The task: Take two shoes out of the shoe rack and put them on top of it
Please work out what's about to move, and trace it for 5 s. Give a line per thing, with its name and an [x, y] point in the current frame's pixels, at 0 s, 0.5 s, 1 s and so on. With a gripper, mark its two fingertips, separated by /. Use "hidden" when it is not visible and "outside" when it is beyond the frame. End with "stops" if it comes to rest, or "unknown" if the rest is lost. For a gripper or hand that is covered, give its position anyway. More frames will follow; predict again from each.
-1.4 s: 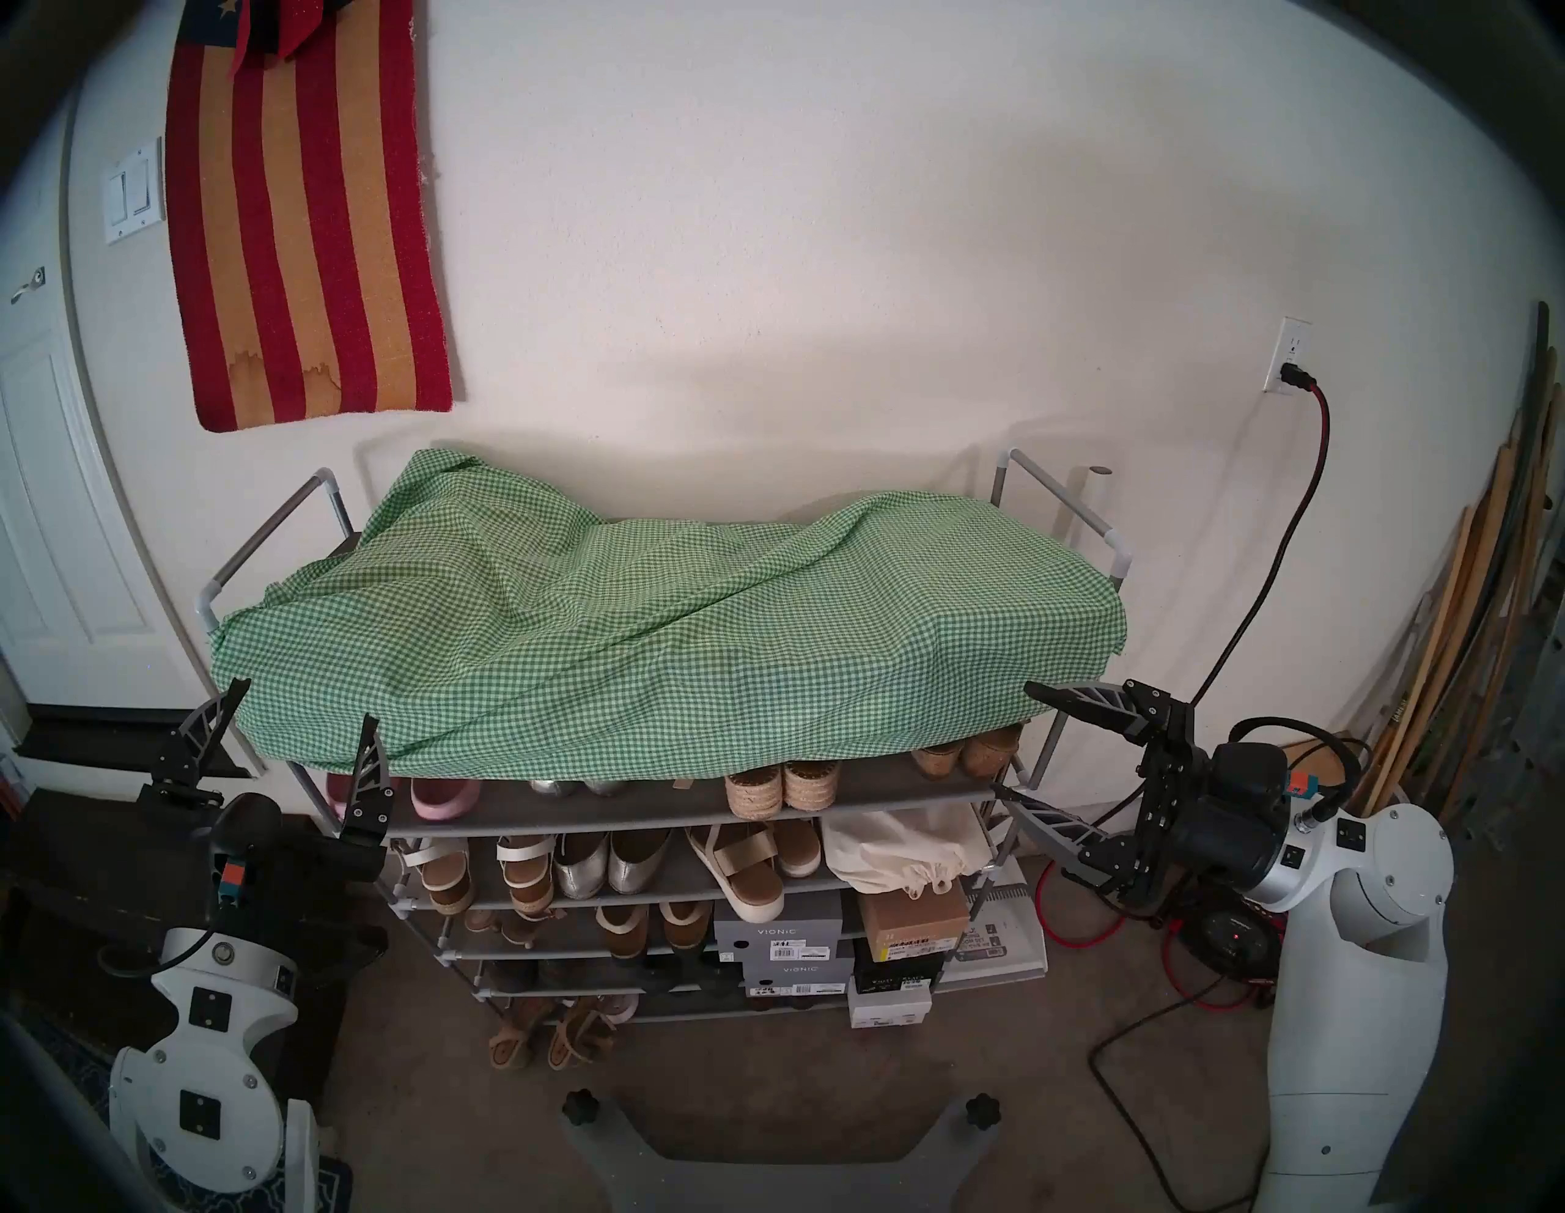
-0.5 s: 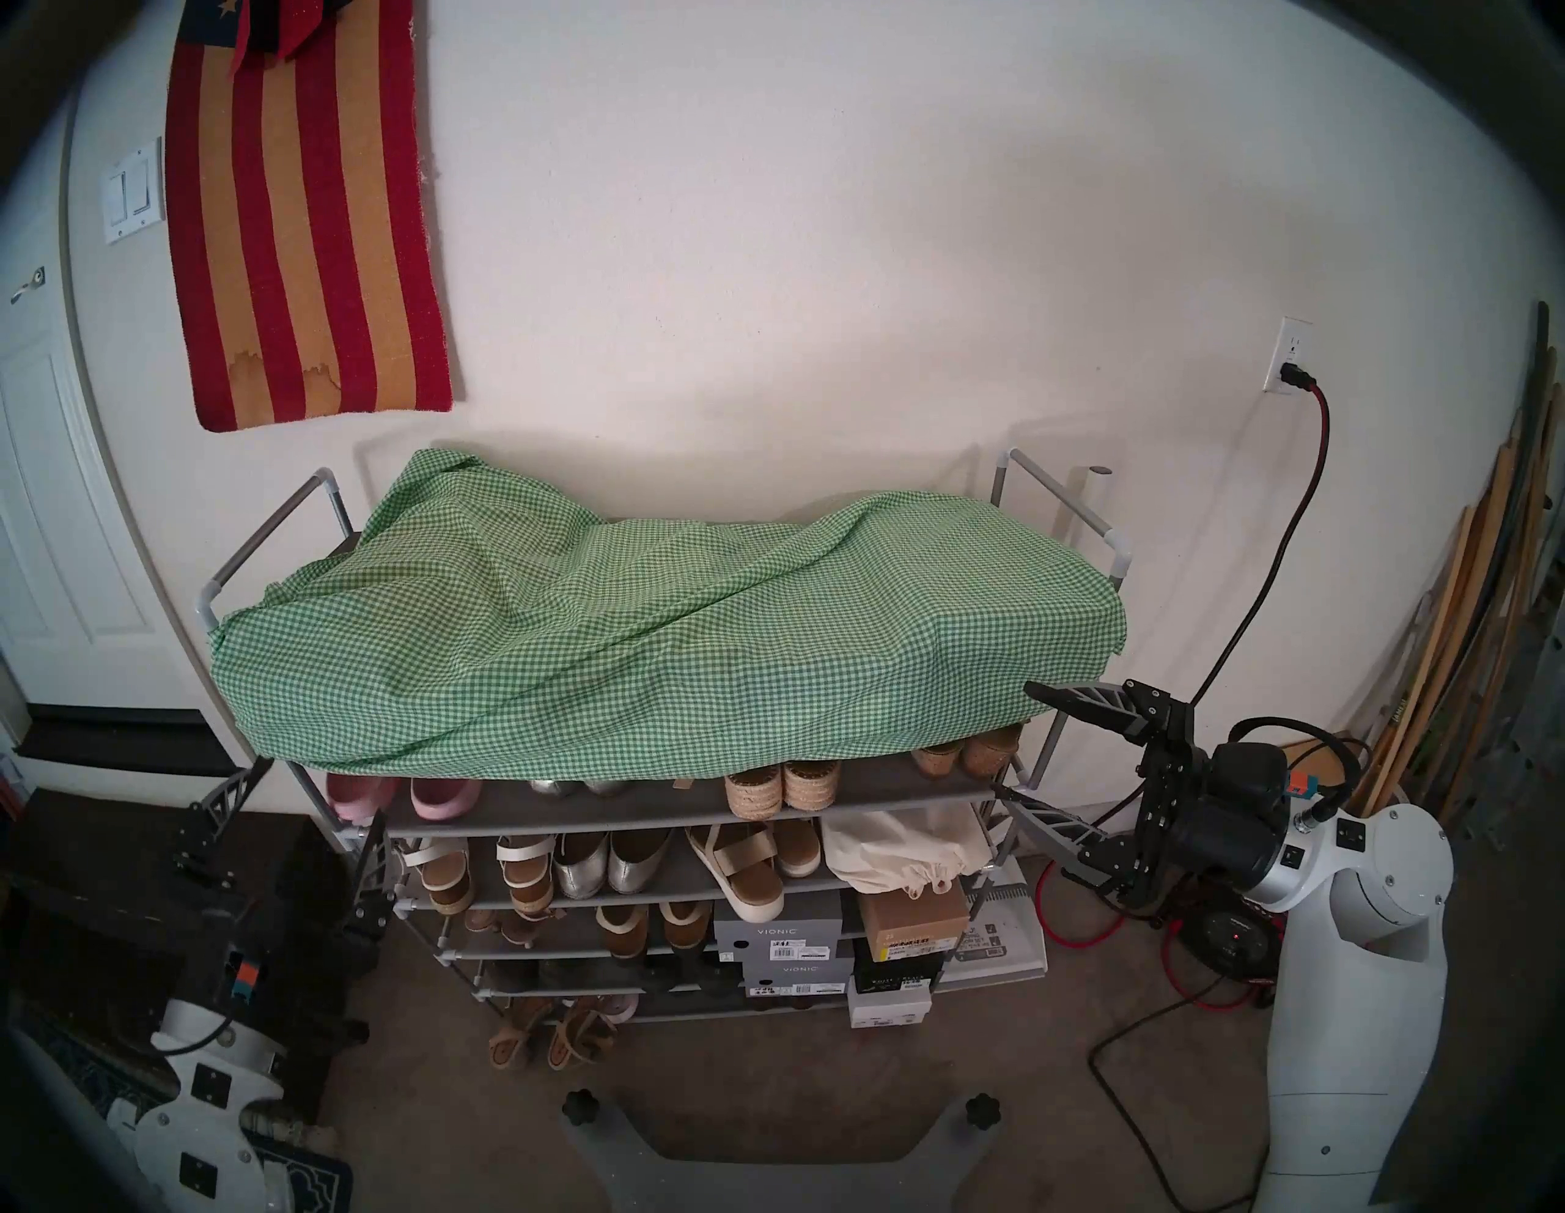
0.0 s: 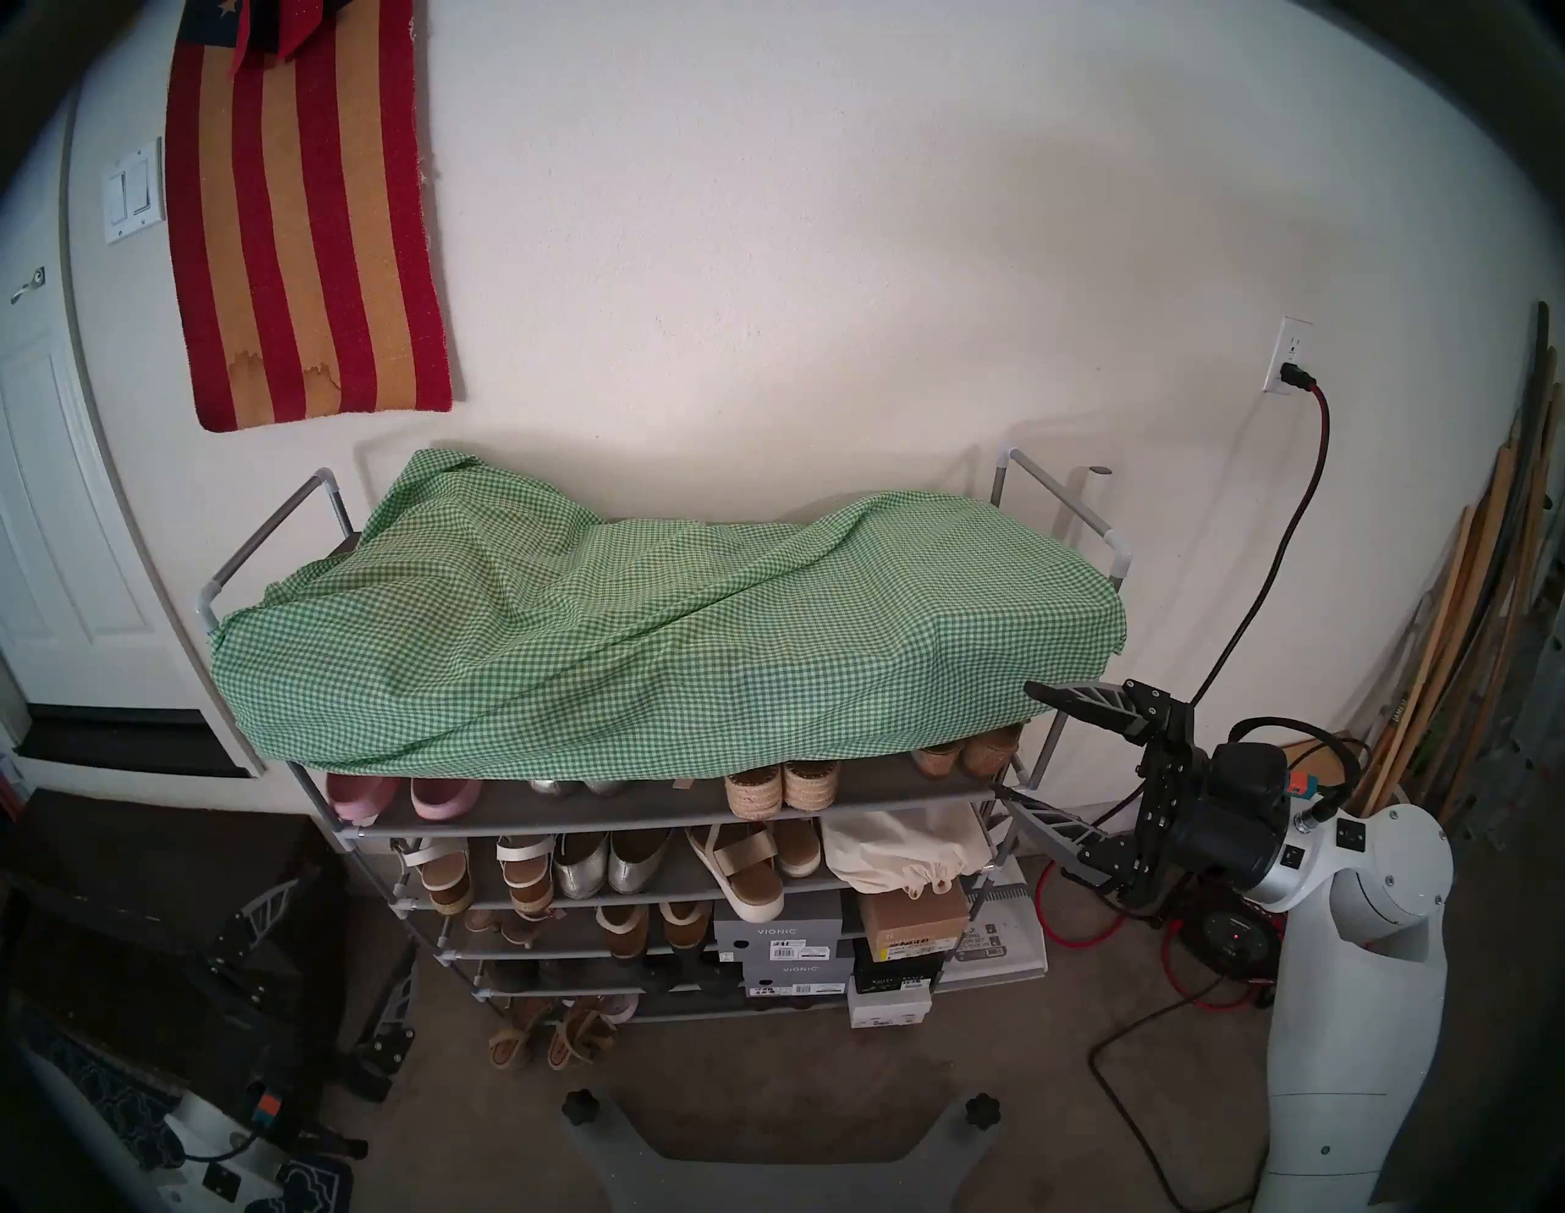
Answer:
left gripper: [310, 876]/[413, 944] [362, 848]/[449, 917] [414, 820]/[485, 891] [458, 785]/[518, 854] [490, 755]/[542, 821] [494, 762]/[544, 827] [506, 768]/[560, 832] [498, 741]/[560, 801] [502, 736]/[566, 789] [529, 760]/[563, 778] [541, 769]/[555, 775]

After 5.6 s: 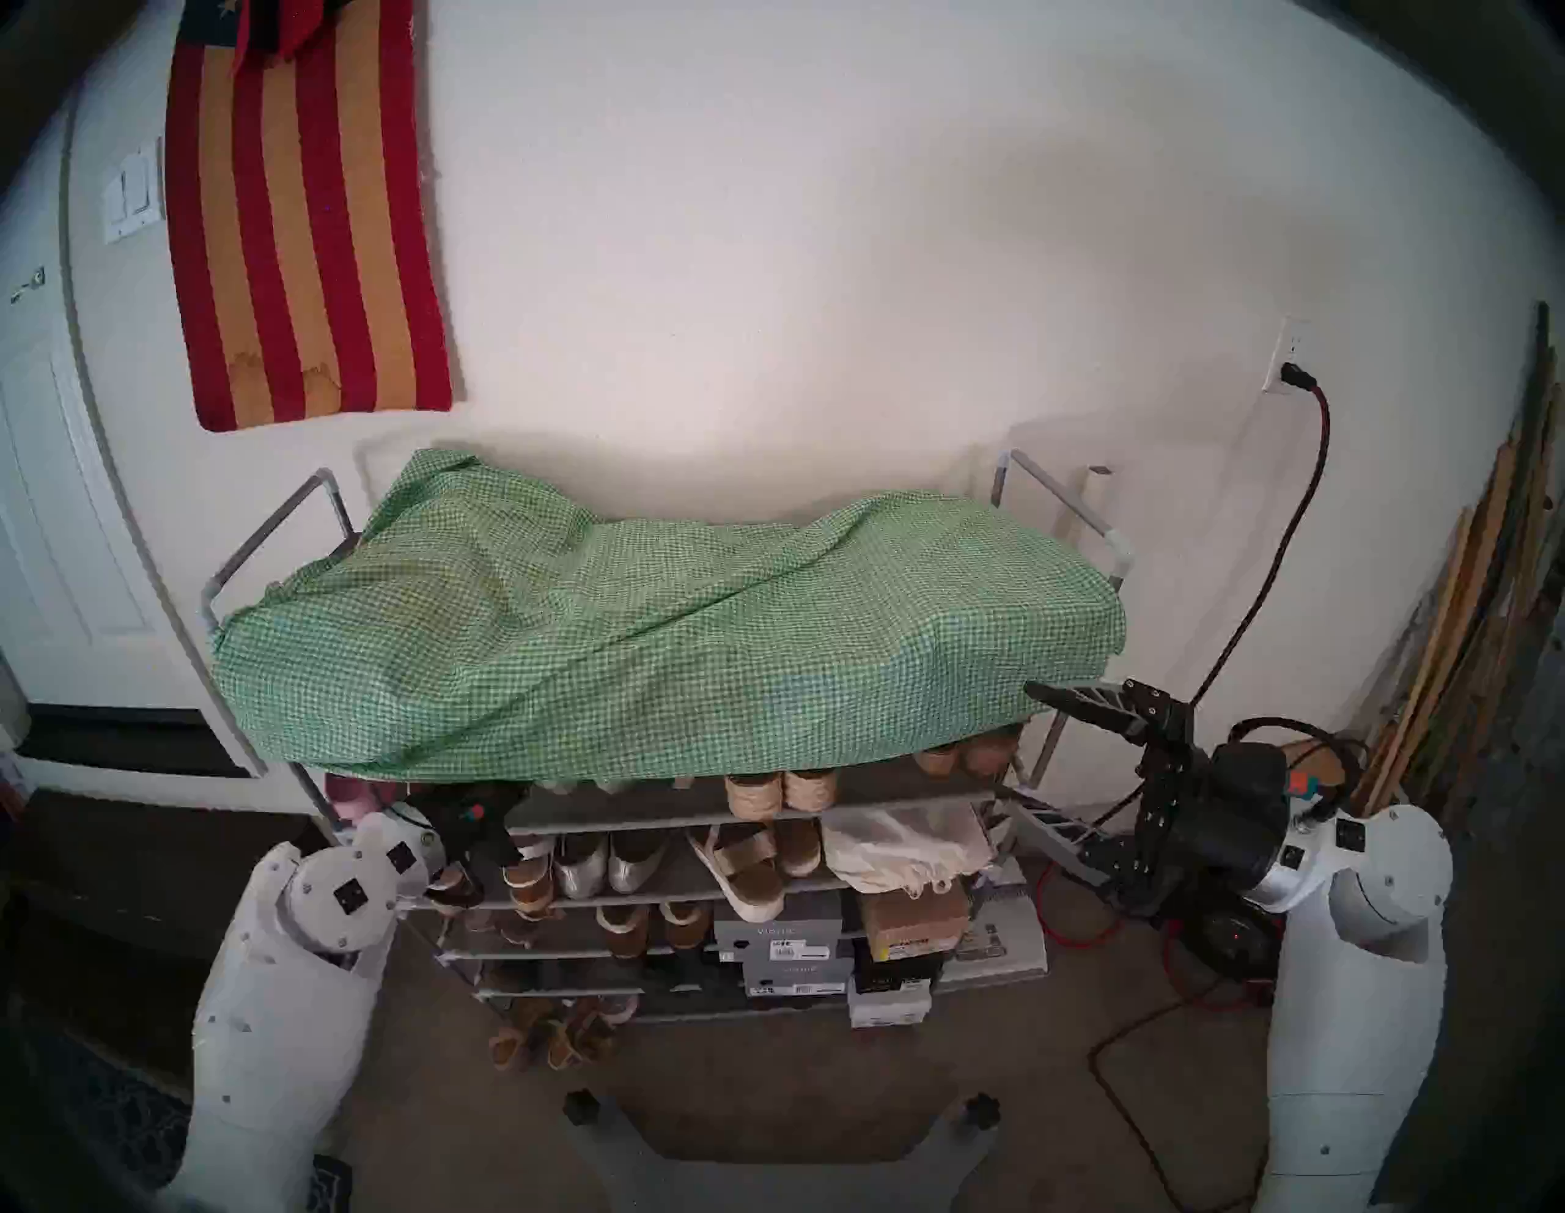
silver flat shoe: [560, 746] [543, 792] [538, 847] [502, 854] [418, 787] [334, 721] [310, 620] [365, 518] [435, 497] [491, 537] [521, 562]
left gripper: [526, 773]/[533, 780] [528, 787]/[533, 795] [522, 824]/[527, 833] [480, 811]/[485, 821] [385, 721]/[390, 732] [290, 632]/[295, 644] [257, 497]/[262, 511] [325, 388]/[330, 401] [419, 376]/[422, 386] [494, 429]/[497, 441] [555, 458]/[558, 470]

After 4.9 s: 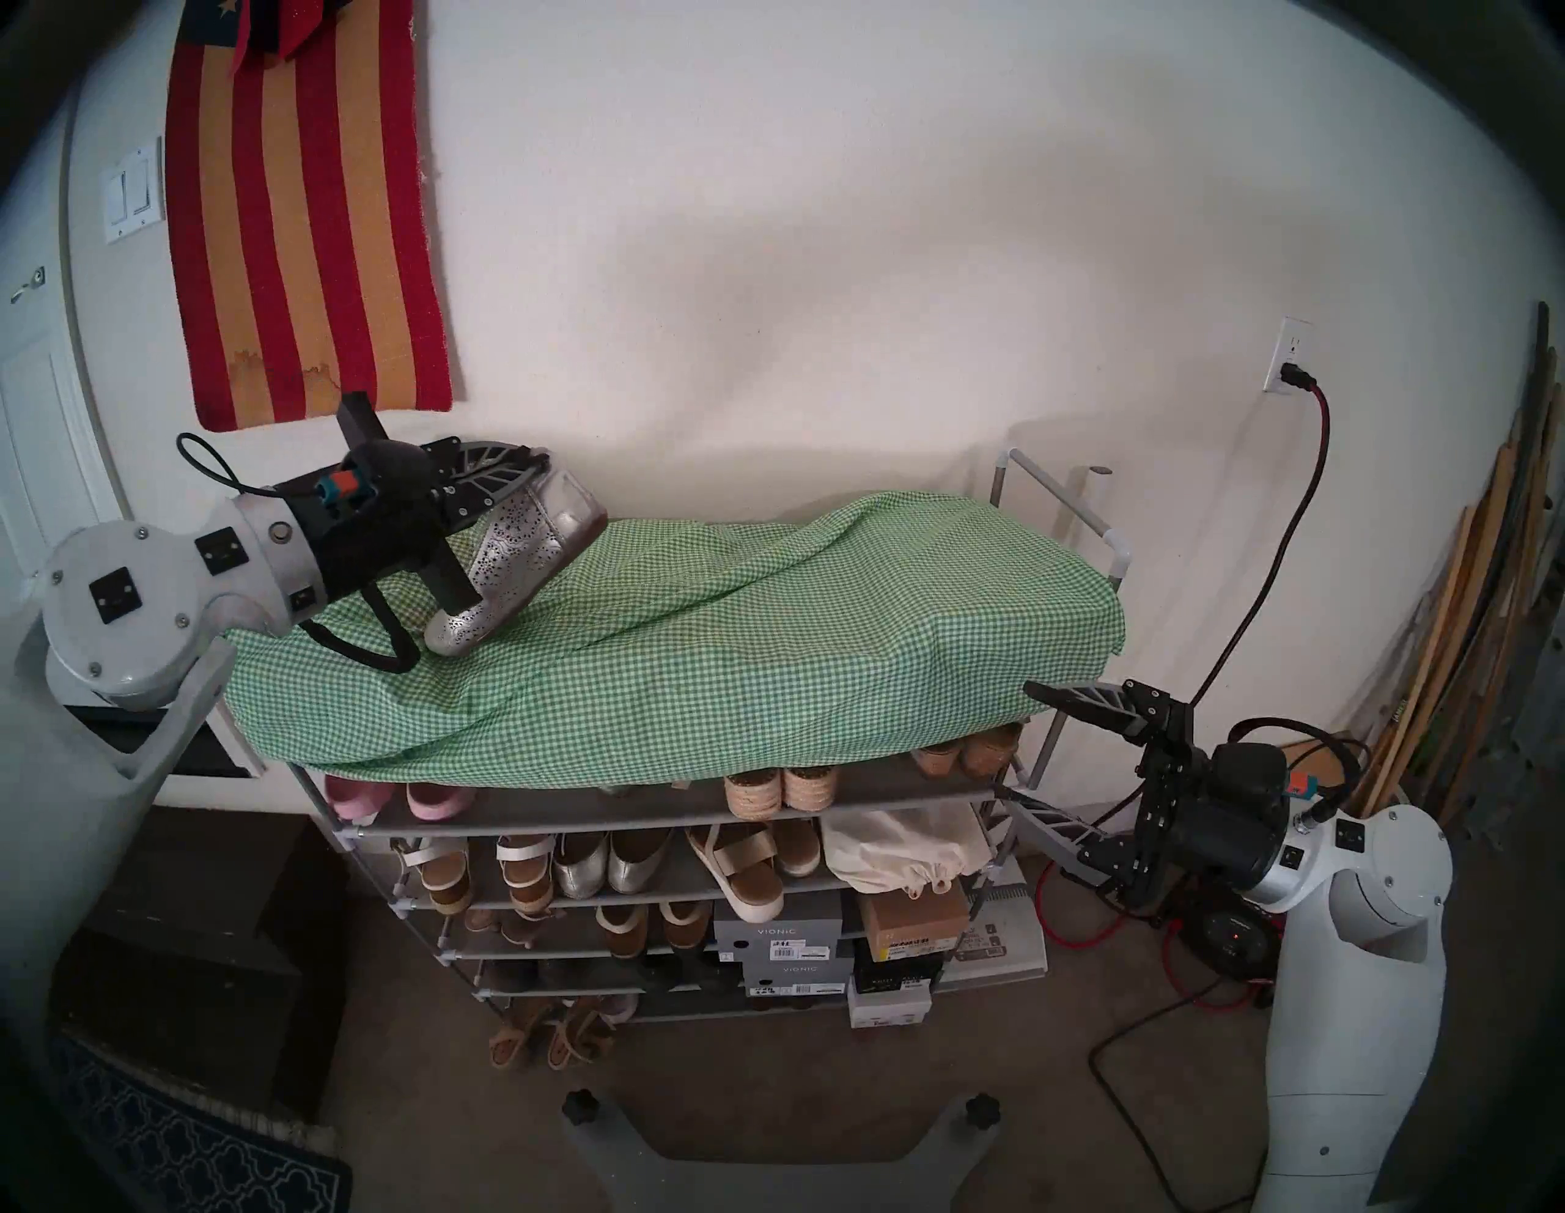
silver flat shoe: [516, 560] [539, 573] [545, 585] stops
left gripper: [545, 452]/[548, 465] [582, 464]/[598, 489] [579, 418]/[638, 502] [588, 401]/[647, 483] [548, 377]/[605, 465] [457, 320]/[522, 412] [321, 283]/[403, 368] [230, 347]/[322, 419] [174, 432]/[276, 493] [154, 534]/[267, 582] [123, 644]/[243, 671]
right gripper: [1025, 687]/[993, 787] [1025, 687]/[993, 787] [1025, 687]/[993, 787] [1025, 687]/[993, 787] [1025, 687]/[993, 787] [1025, 687]/[993, 787] [1025, 687]/[993, 787] [1025, 687]/[993, 787] [1025, 687]/[993, 787] [1025, 687]/[993, 787] [985, 696]/[958, 807]

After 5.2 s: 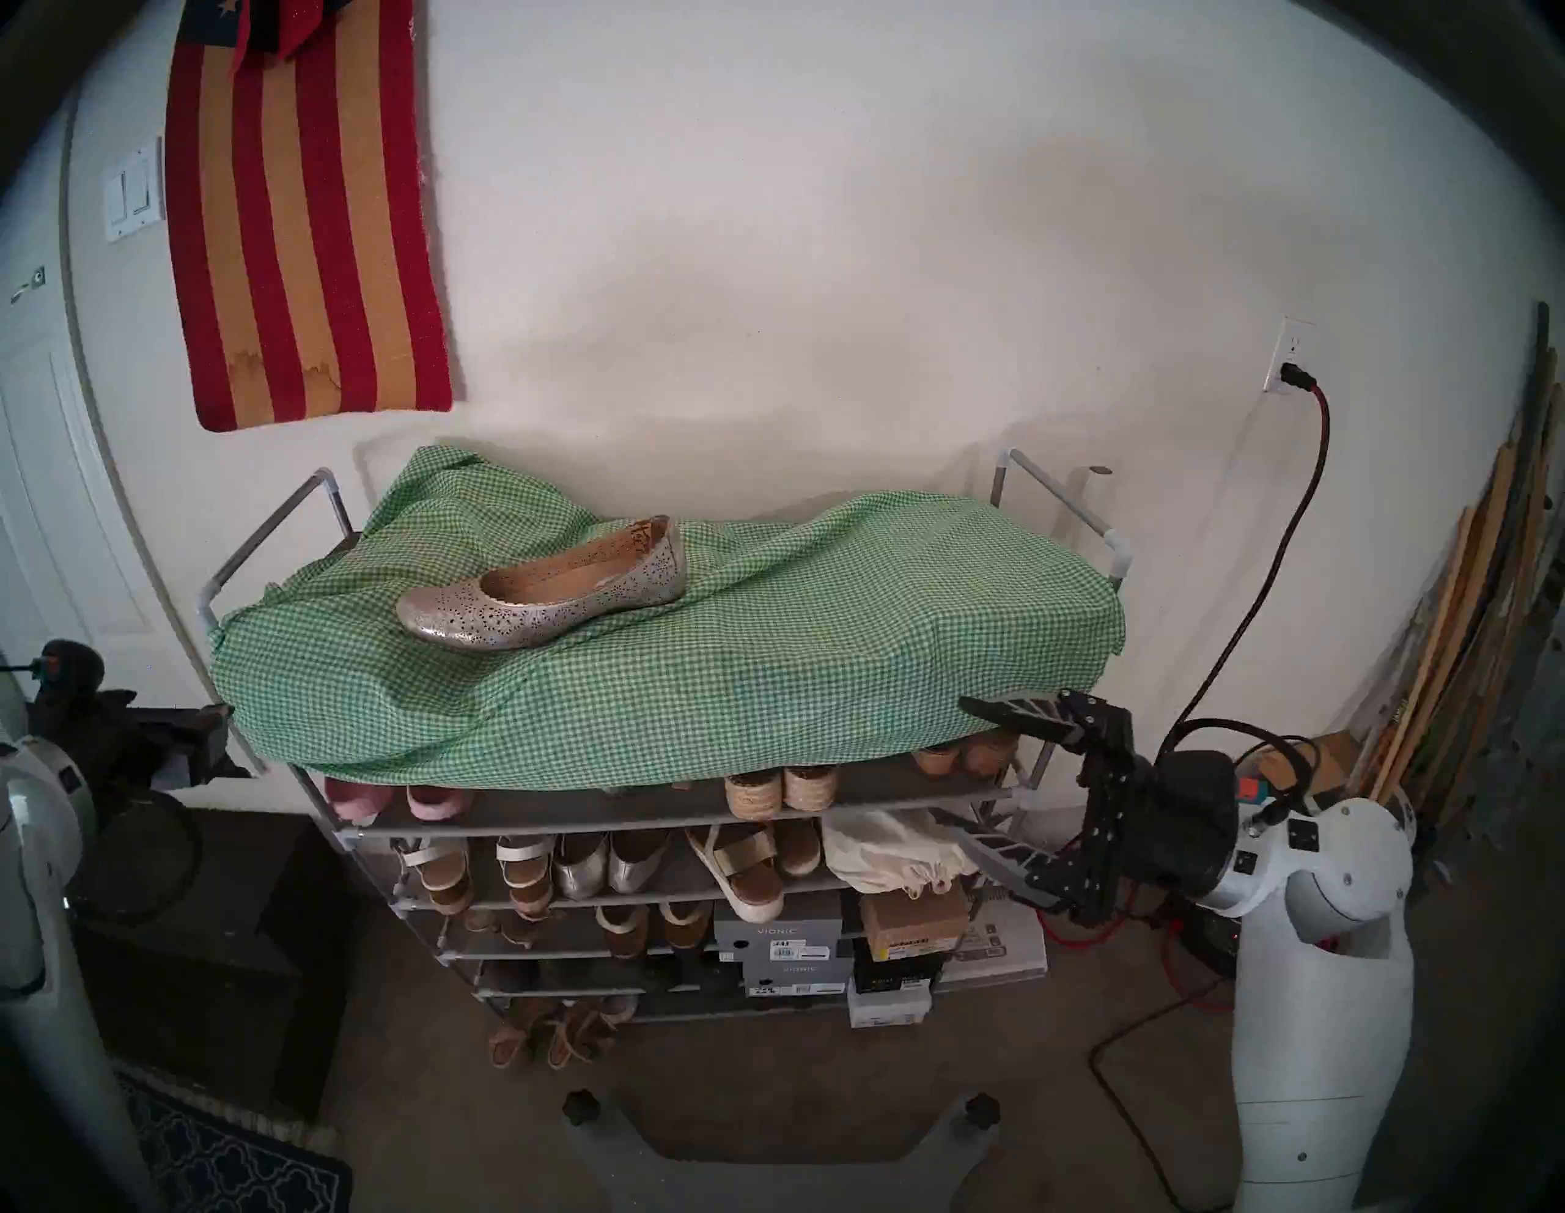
left gripper: [110, 692]/[232, 709] [93, 765]/[218, 780] [114, 776]/[210, 804] [113, 786]/[204, 830] [113, 793]/[203, 843] stops
right gripper: [959, 702]/[934, 819] [819, 812]/[805, 946] [765, 939]/[789, 1077] [723, 948]/[749, 1080] [679, 906]/[693, 1038] [631, 886]/[634, 1012] [583, 875]/[593, 986] [580, 843]/[581, 950] [591, 810]/[582, 912] [593, 787]/[587, 875] [595, 769]/[589, 851]

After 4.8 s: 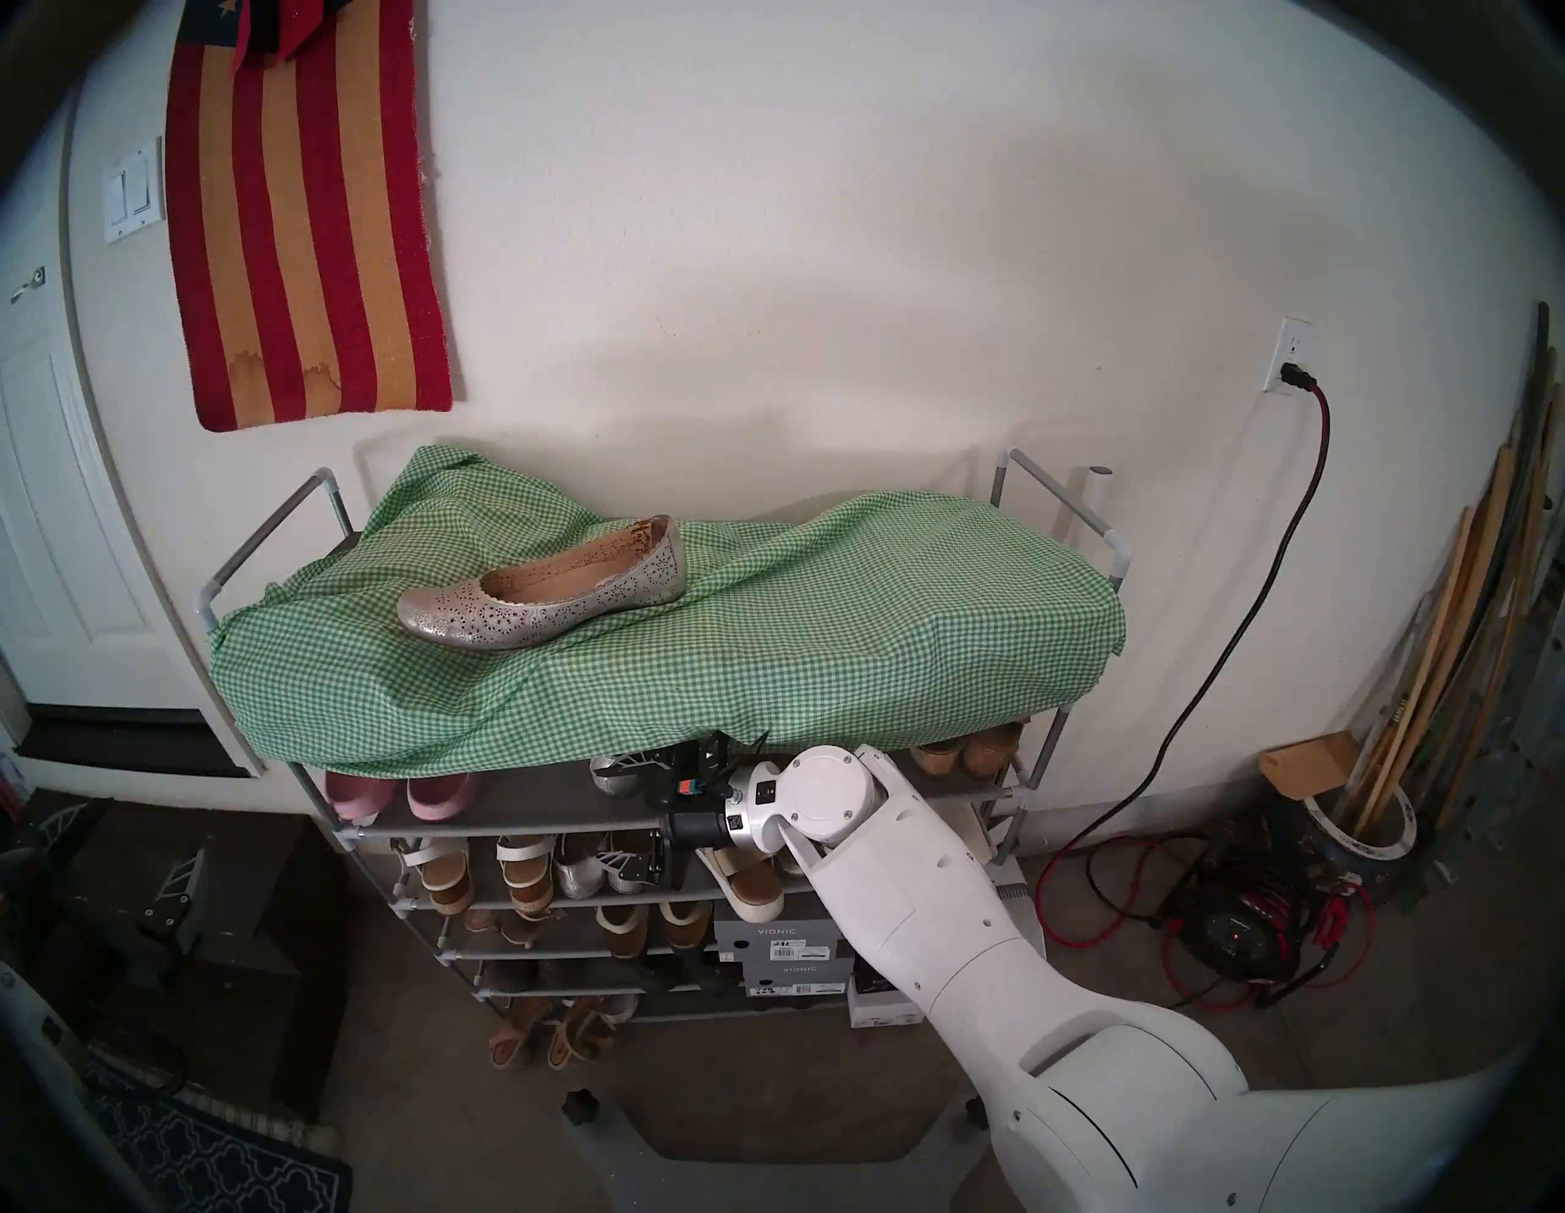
silver flat shoe: [619, 743] [619, 743] [619, 743] [618, 744] [617, 746] [616, 748] [611, 756] [599, 770] [589, 781] stops
right gripper: [594, 773]/[589, 853] [597, 764]/[589, 847] [601, 753]/[593, 833] [602, 751]/[597, 812] [597, 763]/[593, 800] [592, 775]/[589, 787] [586, 778]/[584, 788] [569, 781]/[569, 791] [553, 784]/[553, 794] stops

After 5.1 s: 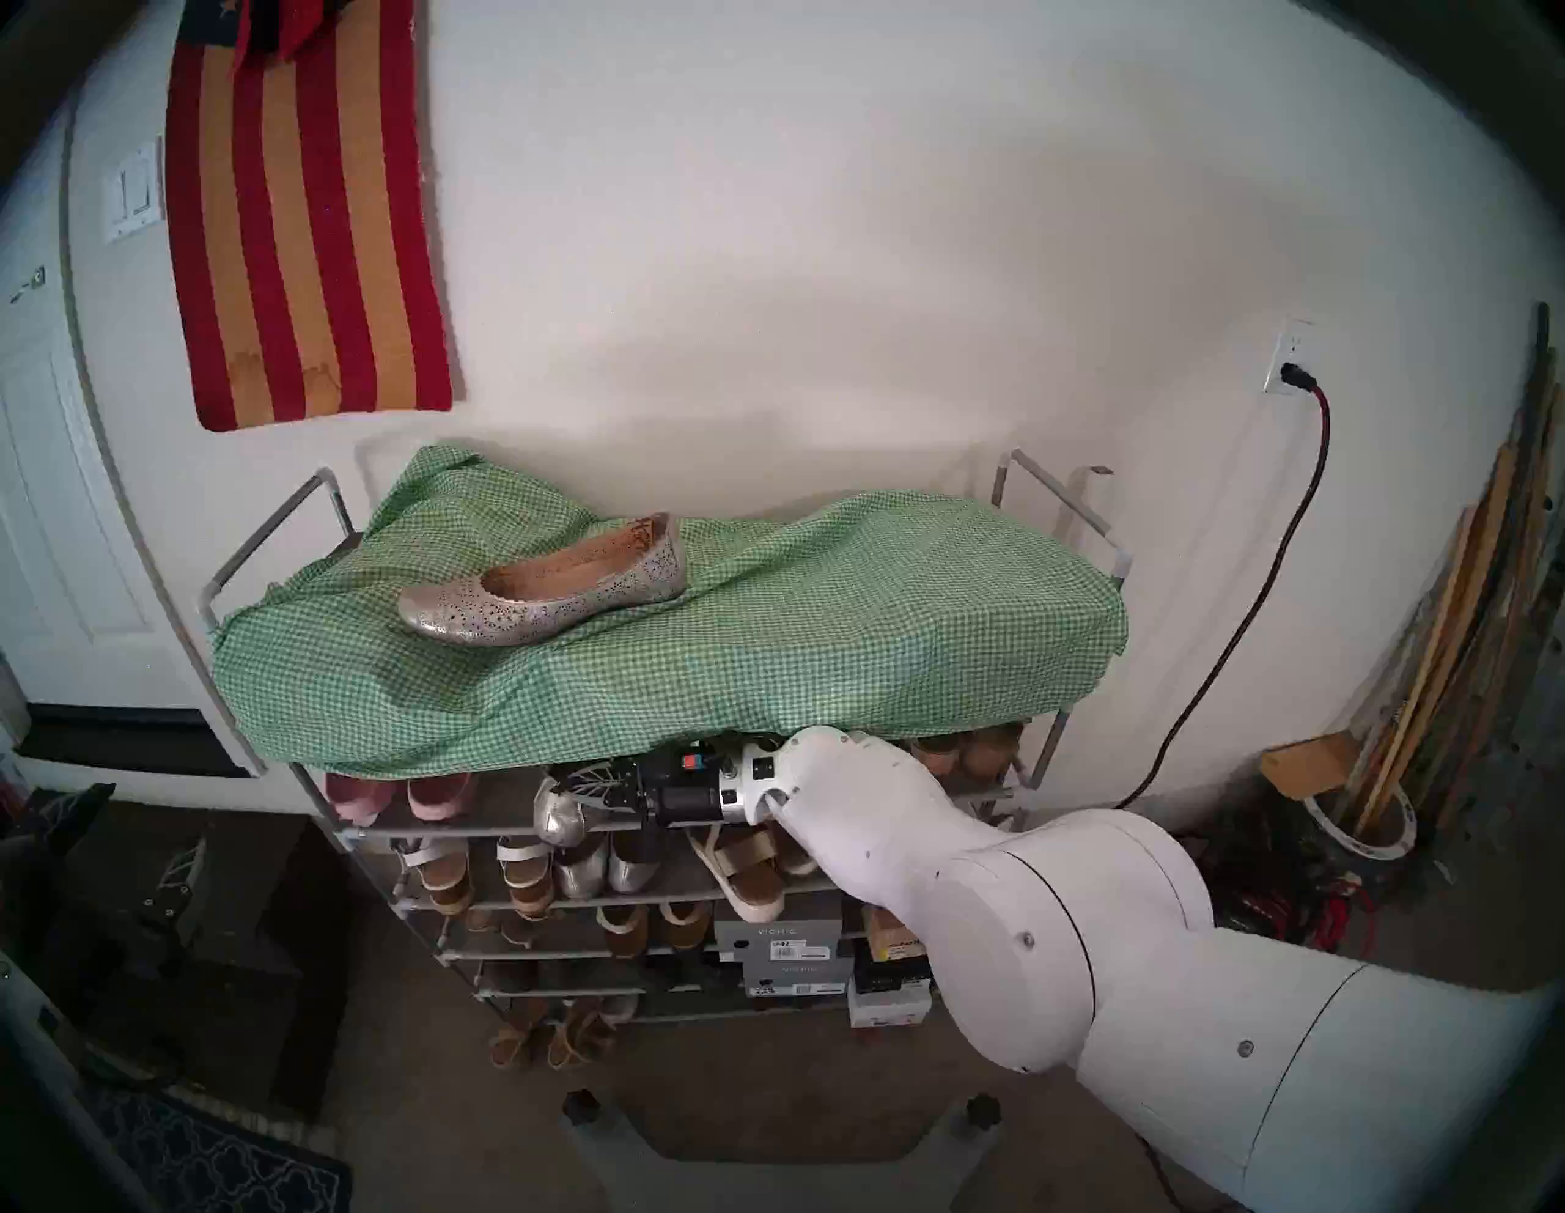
right gripper: [550, 783]/[550, 792] [575, 799]/[575, 809] [595, 783]/[585, 841] [601, 787]/[593, 868] [592, 788]/[586, 873] [580, 785]/[576, 873] [569, 784]/[567, 875] [563, 791]/[567, 885] [563, 792]/[566, 882] [573, 792]/[569, 876] [577, 788]/[574, 870]

